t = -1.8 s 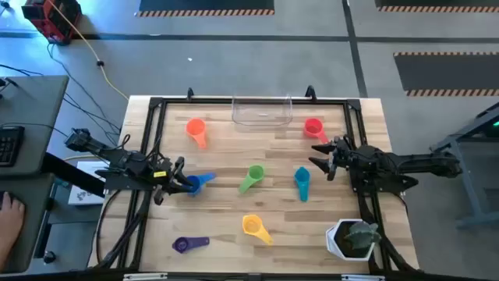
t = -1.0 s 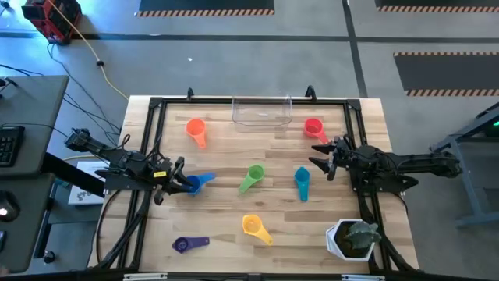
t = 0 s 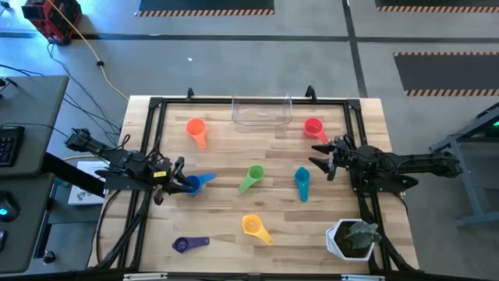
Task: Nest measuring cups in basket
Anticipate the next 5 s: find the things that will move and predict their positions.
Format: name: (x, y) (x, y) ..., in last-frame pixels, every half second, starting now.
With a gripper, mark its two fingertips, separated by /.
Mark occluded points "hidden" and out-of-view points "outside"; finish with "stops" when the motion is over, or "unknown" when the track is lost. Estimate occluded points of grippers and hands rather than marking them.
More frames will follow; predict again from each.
robot's left gripper: (194, 187)/(192, 191) (194, 187)/(192, 191) (195, 185)/(193, 189) (195, 184)/(193, 188) (197, 172)/(197, 174) (197, 167)/(197, 169) (197, 165)/(197, 168) (194, 150)/(195, 155) (177, 125)/(178, 129) (176, 107)/(180, 110) (206, 107)/(211, 111)

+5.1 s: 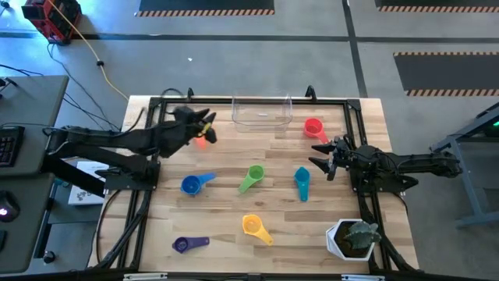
orange measuring cup: (196, 131) (196, 131) (196, 131) (197, 131) (197, 132) (197, 132) (206, 137) (224, 153) (225, 155) (227, 157) (229, 159)
robot's left gripper: (210, 110)/(216, 112) (203, 111)/(208, 112) (189, 114)/(195, 114) (185, 120)/(190, 121) (185, 125)/(190, 126) (188, 125)/(189, 125) (196, 131)/(196, 131) (214, 144)/(215, 145) (215, 148)/(216, 149) (218, 151)/(218, 151) (222, 151)/(223, 152)

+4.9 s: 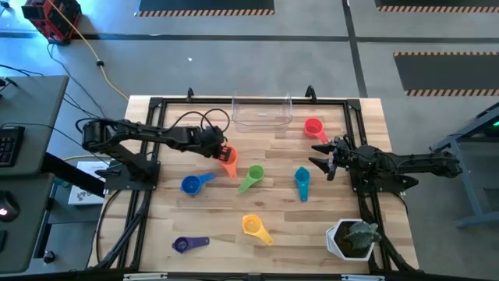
robot's left gripper: (219, 152)/(221, 152) (222, 149)/(225, 150) (224, 141)/(226, 142) (229, 123)/(230, 123) (226, 117)/(227, 117) (226, 117)/(227, 117) (227, 119)/(228, 120) (228, 122)/(229, 124) stops
robot's right gripper: (308, 158)/(311, 147) (308, 158)/(311, 147) (308, 158)/(311, 147) (308, 158)/(311, 147) (311, 153)/(312, 143) (319, 137)/(319, 132) (336, 121)/(334, 117) (328, 115)/(337, 109) (318, 134)/(330, 129) (306, 135)/(316, 128) (306, 139)/(316, 131)

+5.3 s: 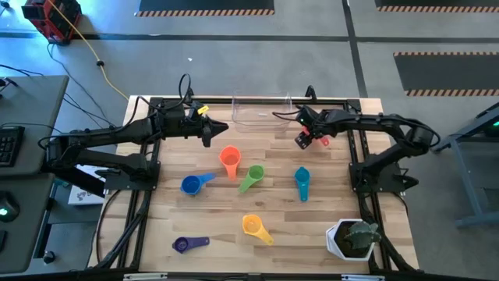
red measuring cup: (315, 130) (317, 131) (317, 132) (317, 133) (296, 132) (262, 133) (235, 130) (228, 137) (228, 151) (230, 157) (231, 159)
robot's left gripper: (227, 125)/(228, 126) (227, 125)/(228, 126) (227, 125)/(228, 127) (224, 131)/(225, 132) (216, 139)/(218, 141) (210, 129)/(211, 130) (200, 122)/(201, 123) (196, 127)/(198, 128) stops
robot's right gripper: (304, 137)/(314, 129) (307, 138)/(312, 134) (310, 138)/(311, 138) (309, 134)/(309, 134) (287, 128)/(287, 128) (254, 131)/(254, 131) (230, 131)/(230, 131) (220, 136)/(220, 136) (222, 154)/(222, 154) (225, 158)/(225, 158) (225, 160)/(226, 159)

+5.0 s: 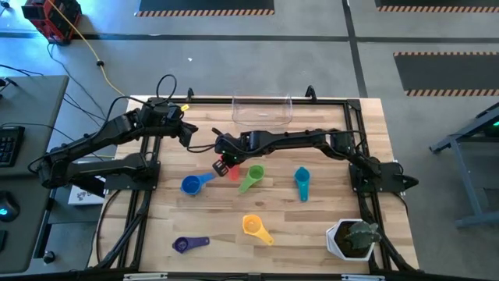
robot's left gripper: (196, 127)/(197, 129) (196, 127)/(197, 129) (194, 133)/(196, 135) (196, 140)/(197, 141) (195, 140)/(197, 141) (195, 140)/(197, 141) (195, 140)/(197, 141) (195, 148)/(197, 150) (187, 161)/(187, 164) (183, 171)/(183, 173) (184, 171)/(185, 176)
robot's right gripper: (225, 160)/(226, 159) (225, 159)/(226, 158) (243, 159)/(244, 158) (249, 162)/(251, 160) (246, 167)/(247, 166) (238, 173)/(240, 172) (235, 175)/(236, 174) (236, 164)/(237, 163) (240, 154)/(242, 153) (242, 151)/(243, 150) (246, 150)/(247, 148)

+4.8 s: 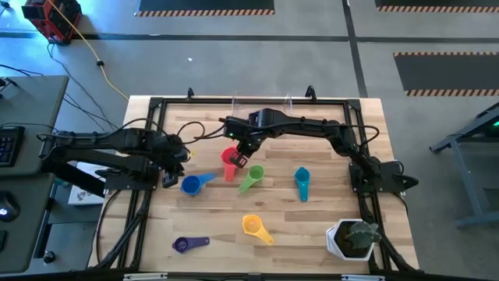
blue measuring cup: (196, 183) (196, 183) (196, 183) (197, 183) (207, 178) (217, 163) (227, 152) (228, 153) (228, 158) stops
robot's left gripper: (183, 170)/(184, 175) (188, 172)/(189, 177) (188, 174)/(190, 179) (190, 177)/(190, 177) (202, 173)/(202, 173) (217, 151)/(217, 151) (231, 139)/(231, 139) (235, 149)/(235, 149) (234, 151)/(234, 151) (234, 148)/(234, 148) (235, 147)/(234, 147)
robot's right gripper: (244, 151)/(245, 150) (249, 147)/(250, 145) (249, 146)/(250, 144) (249, 146)/(250, 144) (254, 136)/(255, 134) (257, 124)/(259, 122) (259, 117)/(260, 116) (260, 115)/(261, 114) (259, 117)/(260, 116) (258, 120)/(260, 119) (257, 122)/(259, 121)

